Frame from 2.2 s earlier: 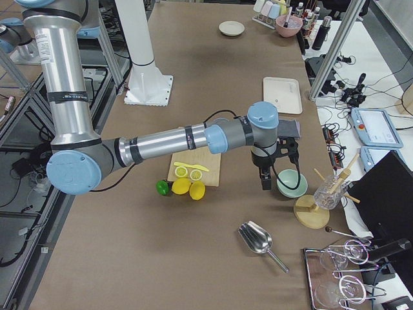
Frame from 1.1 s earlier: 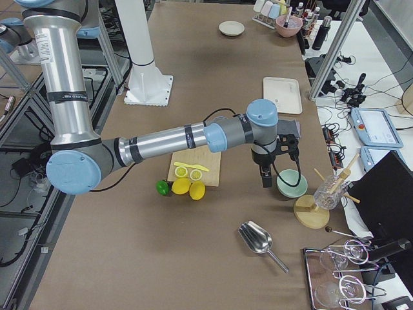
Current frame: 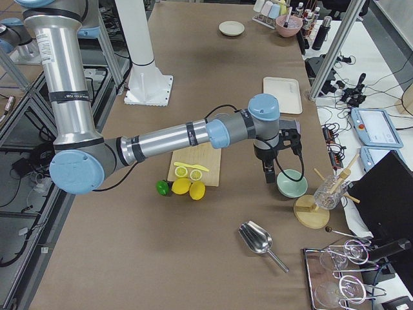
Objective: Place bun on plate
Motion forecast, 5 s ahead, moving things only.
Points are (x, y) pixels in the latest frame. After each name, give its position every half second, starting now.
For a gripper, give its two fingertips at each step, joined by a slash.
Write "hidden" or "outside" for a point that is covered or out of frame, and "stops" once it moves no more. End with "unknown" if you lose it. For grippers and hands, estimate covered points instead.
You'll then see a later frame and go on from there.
round cream plate: (232, 28) (232, 28) (232, 28) (232, 28) (232, 28) (232, 28) (232, 28) (232, 28) (232, 28) (234, 28) (240, 30)
robot's left gripper: outside/(255, 1) outside/(255, 1) outside/(255, 1) outside/(255, 0) outside/(250, 4) (242, 6)/(240, 11) (235, 11)/(233, 16) (233, 17)/(230, 21) (231, 21)/(228, 26) (229, 24)/(226, 28) (230, 27)/(229, 27)
robot's right gripper: (266, 161)/(270, 181) (266, 160)/(270, 180) (266, 160)/(270, 180) (264, 161)/(268, 181) (263, 160)/(267, 180) (264, 153)/(269, 173) (264, 147)/(269, 167) stops

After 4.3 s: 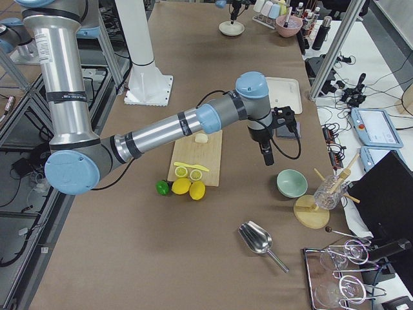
round cream plate: (232, 28) (238, 29) (244, 31) (249, 33) (242, 49) (233, 66) (225, 82) (224, 89) stops
robot's left gripper: (229, 23)/(227, 27) (229, 26)/(228, 27) (233, 28)/(232, 28) (247, 29)/(247, 29) (251, 40)/(251, 40) (237, 65)/(237, 65) (223, 78)/(223, 78) (227, 74)/(227, 75) (237, 55)/(237, 56) (243, 43)/(242, 44) (249, 30)/(246, 32)
robot's right gripper: (264, 144)/(270, 164) (263, 145)/(269, 164) (263, 145)/(268, 164) (263, 143)/(268, 162) (260, 141)/(266, 161) (259, 142)/(264, 162) (257, 145)/(262, 165) (256, 144)/(262, 164) (252, 138)/(259, 156) (243, 132)/(249, 150) (232, 132)/(237, 149)

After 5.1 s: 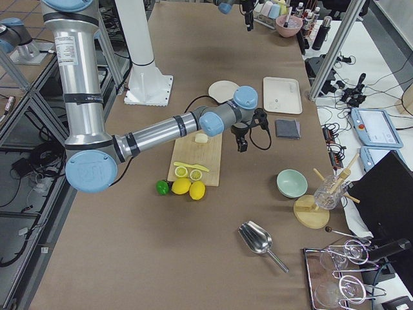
small pale bun: (201, 138) (201, 138) (201, 138) (201, 138) (203, 137) (204, 136) (211, 121) (220, 101) (226, 86) (223, 87) (222, 90)
robot's right gripper: (230, 132)/(234, 148) (220, 134)/(223, 149) (214, 132)/(216, 146) (206, 130)/(207, 143) (202, 132)/(202, 144) (203, 135)/(203, 138) (214, 117)/(214, 119) (226, 88)/(226, 90) (228, 83)/(228, 84) (225, 84)/(226, 87) (222, 79)/(226, 89)

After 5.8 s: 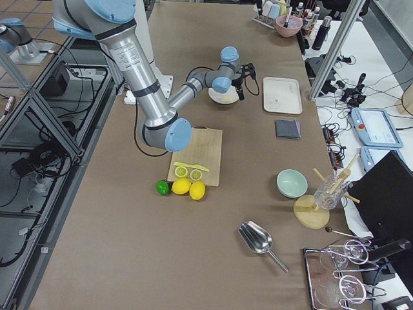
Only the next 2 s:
robot's left gripper: (256, 17)/(255, 18) (264, 1)/(263, 4) outside outside outside
robot's right gripper: (237, 87)/(240, 99) (259, 99)/(263, 113) (271, 127)/(277, 144) (269, 160)/(275, 180) (265, 174)/(271, 195)

